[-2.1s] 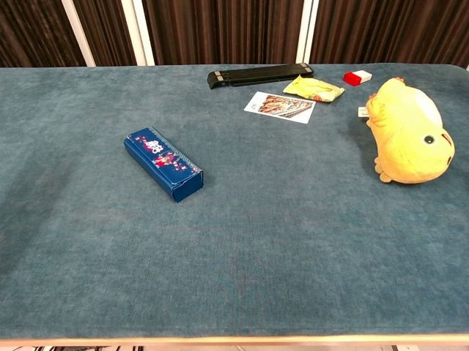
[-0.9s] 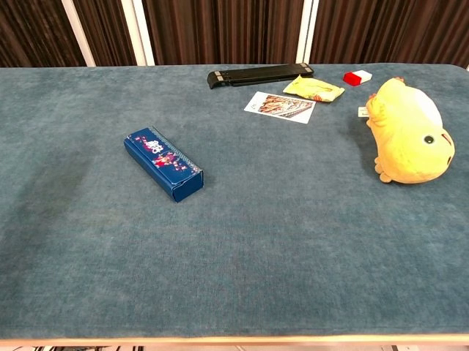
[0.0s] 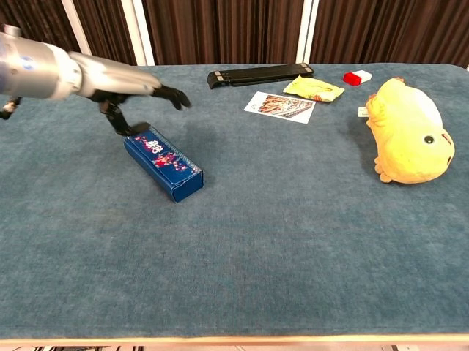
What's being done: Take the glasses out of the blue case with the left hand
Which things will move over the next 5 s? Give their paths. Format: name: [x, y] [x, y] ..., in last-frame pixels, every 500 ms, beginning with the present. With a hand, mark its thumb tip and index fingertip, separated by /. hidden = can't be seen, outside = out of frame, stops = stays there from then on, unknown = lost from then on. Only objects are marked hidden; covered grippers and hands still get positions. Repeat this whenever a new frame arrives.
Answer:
blue glasses case: [163, 163] [163, 163] [141, 167] [141, 167] [141, 167] [141, 167] [141, 167] [142, 165] [143, 160] stops
left robot hand: [148, 125]/[180, 109] [145, 156]/[177, 146] [100, 158]/[130, 148] [97, 156]/[120, 128] [105, 169]/[113, 146] [109, 169]/[114, 147] [108, 169]/[113, 147] [107, 160]/[110, 141] [103, 144]/[108, 126] [96, 149]/[109, 125] [85, 177]/[114, 147]

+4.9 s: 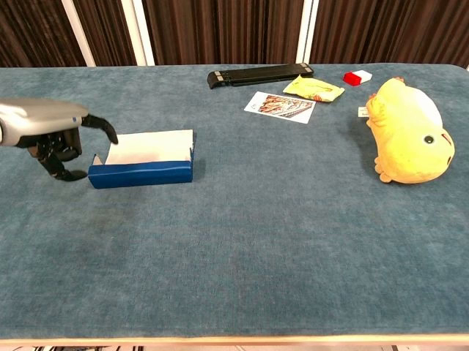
blue glasses case: [144, 159] [144, 160] [122, 165] [119, 193] [119, 193] [119, 193] [104, 197] [64, 217] [47, 234] [43, 241] [43, 241]
wire-frame glasses: hidden hidden hidden hidden hidden hidden hidden [82, 200] [62, 210] [52, 214] [52, 214]
left robot hand: [86, 174]/[116, 143] [81, 189]/[105, 165] [54, 197]/[73, 177] [81, 231]/[107, 215] [111, 190]/[159, 163] [140, 171]/[190, 153] [128, 172]/[166, 168] [64, 176]/[104, 172] [17, 190]/[48, 181] [17, 192]/[42, 177] [45, 197]/[64, 181]

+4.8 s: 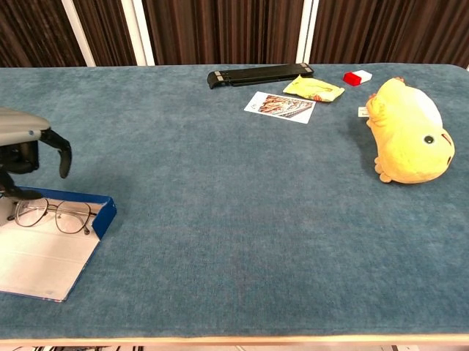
blue glasses case: [43, 241] [43, 241] [43, 241] [42, 243] [49, 222] [65, 182] [82, 151] [87, 146] [92, 148] stops
wire-frame glasses: [52, 214] [52, 214] [52, 214] [51, 216] [55, 197] [67, 162] [80, 136] [78, 158] stops
left robot hand: [42, 195]/[63, 177] [51, 201]/[67, 188] [53, 202]/[66, 190] [54, 204]/[64, 193] [58, 184]/[66, 174] [69, 149]/[75, 140] [82, 123]/[85, 113] [87, 120]/[90, 109] [87, 122]/[95, 90] [74, 146]/[79, 132] [63, 149]/[66, 141]

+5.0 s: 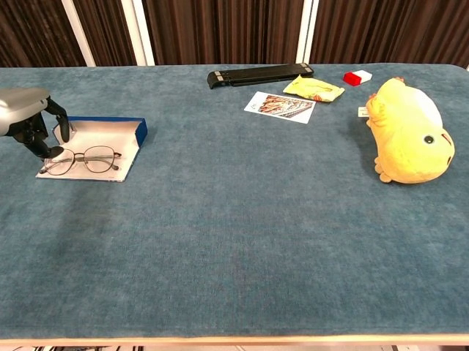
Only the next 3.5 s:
wire-frame glasses: [80, 161] [80, 161] [80, 161] [79, 161] [106, 157] [156, 159] [188, 162] [188, 162]
left robot hand: [63, 149]/[66, 141] [72, 153]/[74, 147] [79, 156]/[81, 152] [81, 156]/[81, 153] [106, 154]/[106, 150] [154, 157]/[155, 153] [180, 157]/[183, 145] [173, 151]/[177, 129]

